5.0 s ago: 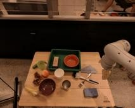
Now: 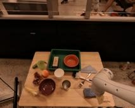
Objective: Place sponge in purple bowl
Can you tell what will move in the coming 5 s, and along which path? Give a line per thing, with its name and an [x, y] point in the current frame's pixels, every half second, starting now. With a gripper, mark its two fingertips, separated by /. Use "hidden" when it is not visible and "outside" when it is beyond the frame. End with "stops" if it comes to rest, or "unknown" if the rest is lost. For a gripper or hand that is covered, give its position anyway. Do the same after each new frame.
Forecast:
blue sponge: [91, 93] [91, 93] [91, 93] [91, 93] [91, 93] [91, 92] [90, 91] [90, 90] [89, 89] [89, 87] [89, 86]
robot's right gripper: [100, 102]/[90, 86] [99, 102]/[89, 88] [97, 102]/[88, 87] [95, 101]/[89, 86] [94, 101]/[90, 85] [94, 101]/[90, 86] [92, 98]/[90, 89] [91, 93]/[91, 92] [92, 91]/[92, 90] [91, 89]/[91, 88] [91, 88]/[88, 83]

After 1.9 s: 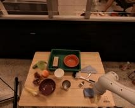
blue sponge: [91, 93] [91, 93] [90, 91] [90, 90] [90, 89] [89, 87] [89, 86] [87, 84] [84, 82] [82, 80] [79, 78]
robot's right gripper: [94, 101]/[90, 85] [94, 101]/[90, 85] [92, 99]/[89, 88] [91, 94]/[91, 92] [92, 91]/[91, 90] [92, 89]/[91, 88] [91, 88]/[89, 84] [87, 84]/[86, 82] [84, 82]/[82, 80] [80, 80]/[79, 78] [79, 77]/[77, 75]

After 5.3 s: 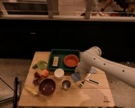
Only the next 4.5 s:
blue sponge: [78, 76] [76, 74] [74, 72] [64, 75] [55, 78] [52, 82] [50, 84] [48, 85] [47, 86] [48, 87]
robot's right gripper: [79, 76]/[78, 74] [78, 74]/[77, 72] [77, 72]/[75, 70] [67, 72]/[65, 71] [57, 77]/[55, 76] [53, 81]/[50, 81] [52, 82]/[48, 83] [54, 82]/[40, 84] [53, 82]/[37, 86] [53, 81]/[36, 83]

